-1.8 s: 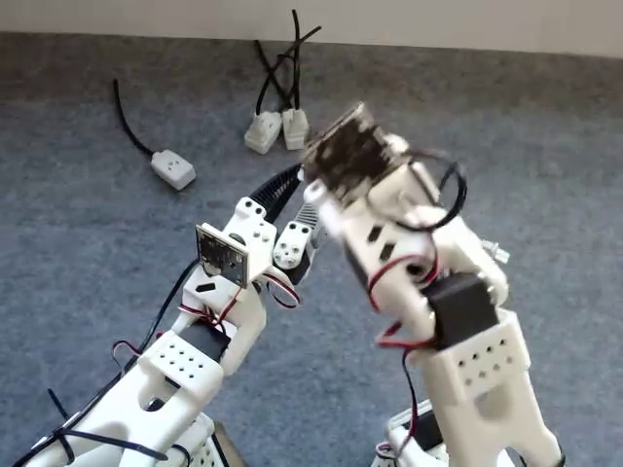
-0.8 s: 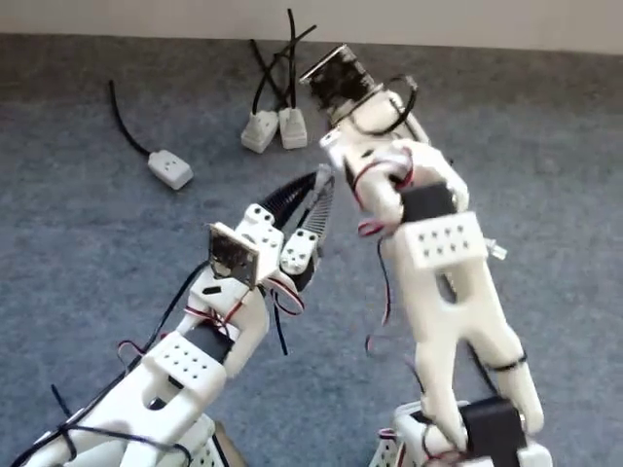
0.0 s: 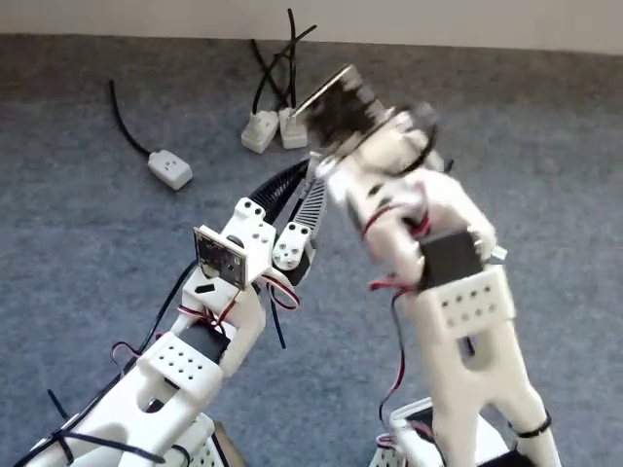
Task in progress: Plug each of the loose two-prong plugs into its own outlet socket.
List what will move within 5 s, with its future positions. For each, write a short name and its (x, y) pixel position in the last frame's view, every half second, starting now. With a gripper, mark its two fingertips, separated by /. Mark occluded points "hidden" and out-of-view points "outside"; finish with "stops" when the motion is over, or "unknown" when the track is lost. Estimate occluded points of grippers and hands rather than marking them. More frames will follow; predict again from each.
white plug with black cord: (312, 170) (319, 177) (326, 183) (250, 227) (174, 272) (97, 316) (103, 318) (84, 344) (67, 363) (61, 368) (55, 374)
left gripper: (310, 161)/(322, 166) (316, 168)/(329, 173) (323, 175)/(336, 180) (246, 220)/(259, 224) (169, 265)/(182, 268) (92, 309)/(105, 311) (97, 311)/(111, 314) (78, 339)/(91, 337) (60, 359)/(72, 355) (54, 365)/(66, 361) (48, 371)/(60, 366)
right gripper: (350, 202)/(373, 185) (350, 191)/(373, 173) (350, 179)/(373, 161) (337, 178)/(360, 164) (323, 176)/(348, 167) (310, 175)/(336, 169) (262, 241)/(302, 241) (243, 272)/(285, 275) (237, 283)/(274, 288) (226, 298)/(259, 304) (214, 312)/(244, 319)

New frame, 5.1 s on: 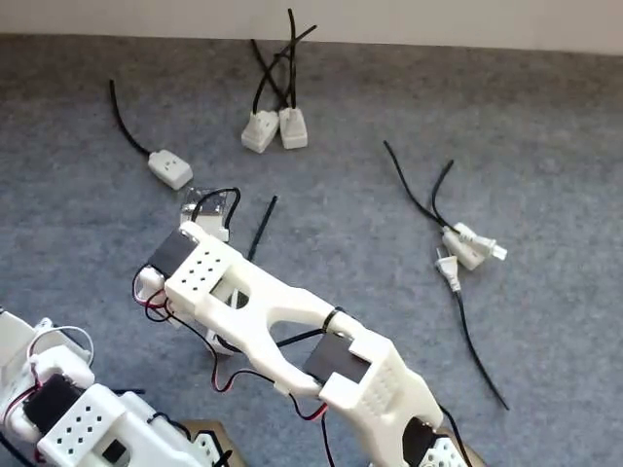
white two-prong outlet socket with black cord: (225, 326) (230, 307) (251, 267) (266, 249) stops
white plug with black cord: (54, 375) (54, 375) (55, 374) (72, 355) (106, 315) (116, 277) (137, 200) (228, 202) hidden hidden hidden
left gripper: (47, 372)/(58, 367) (47, 372)/(58, 367) (48, 371)/(60, 366) (66, 351)/(78, 348) (100, 309)/(114, 311) (109, 272)/(124, 273) (130, 197)/(145, 198) (224, 202)/(238, 208) (239, 214)/(248, 223) (255, 226)/(258, 238) (267, 235)/(267, 250)
right gripper: (212, 315)/(241, 322) (219, 298)/(245, 308) (239, 260)/(265, 265) (250, 244)/(279, 238) (257, 230)/(292, 225) (303, 180)/(336, 180) (349, 156)/(381, 157) (452, 138)/(482, 143) (495, 144)/(524, 152) (539, 150)/(567, 160) (574, 156)/(602, 167)

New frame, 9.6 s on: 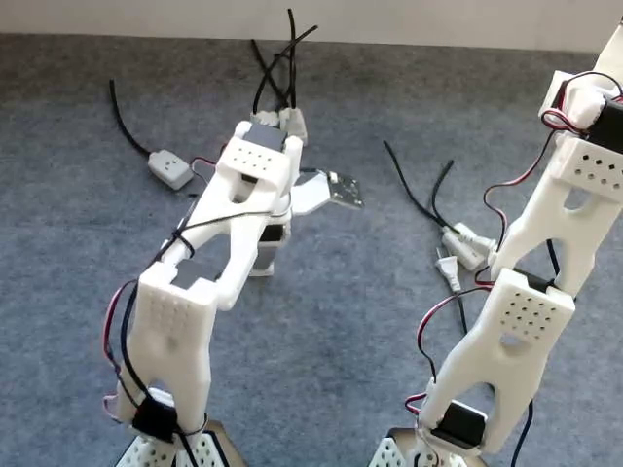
white two-prong outlet socket with black cord: (260, 251) (260, 251) (260, 251) (260, 251) hidden hidden hidden (232, 113) stops
white plug with black cord: hidden hidden hidden (251, 231) (237, 182) (222, 134) (216, 132) stops
white outlet socket with inserted plug: (261, 131) (261, 131) (261, 131) (261, 131) (261, 131) (261, 131) (256, 140) (252, 145) stops
left gripper: (261, 243)/(261, 258) (253, 239)/(271, 250) (244, 236)/(281, 242) (235, 216)/(279, 220) (225, 172)/(259, 175) (214, 128)/(239, 130) (197, 109)/(236, 107) (145, 95)/(197, 90) (129, 142)/(167, 119) (151, 172)/(178, 150) (155, 179)/(179, 160)

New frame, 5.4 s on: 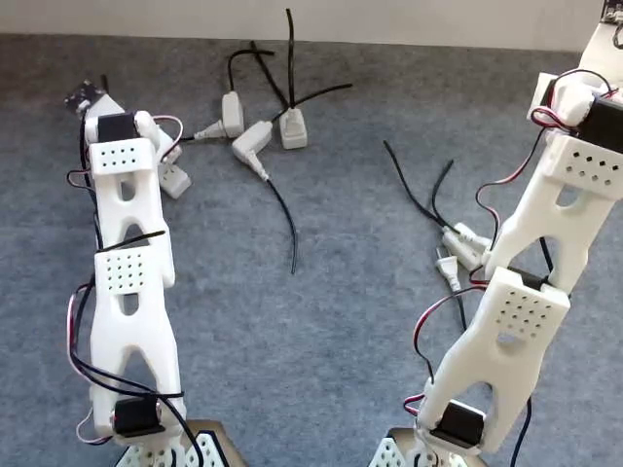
white three-hole outlet socket with black cord: (169, 177) (158, 149) (165, 122) (241, 203) (239, 283) (238, 285) (233, 278) (219, 261) (211, 252) stops
left gripper: (154, 180)/(176, 164) (144, 151)/(170, 141) (150, 124)/(180, 121) (226, 198)/(255, 207) (226, 277)/(251, 290) (221, 276)/(249, 292) (206, 272)/(238, 288) (181, 264)/(211, 274) (169, 257)/(197, 267) (178, 252)/(201, 268) (187, 246)/(205, 270)

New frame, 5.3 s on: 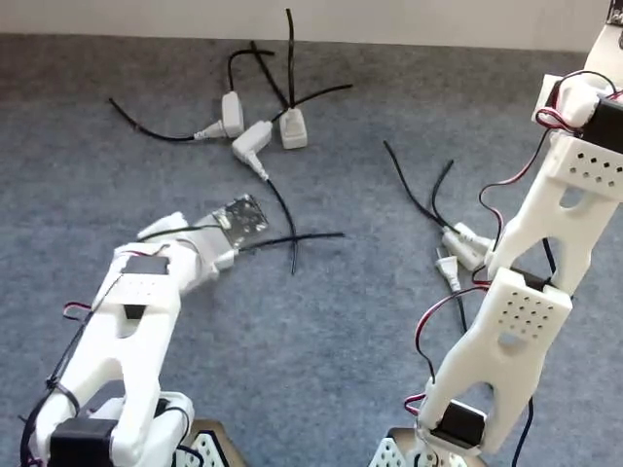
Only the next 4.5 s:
white three-hole outlet socket with black cord: (210, 256) (206, 241) (205, 239) (205, 240) (204, 243) (231, 232) (252, 234) (256, 235) stops
left gripper: (193, 242)/(207, 270) (173, 211)/(197, 234) (175, 233)/(204, 239) (181, 245)/(207, 236) (189, 249)/(210, 233) (217, 232)/(244, 232) (238, 232)/(267, 235) (233, 224)/(270, 228) (237, 226)/(272, 230) (244, 232)/(274, 235)

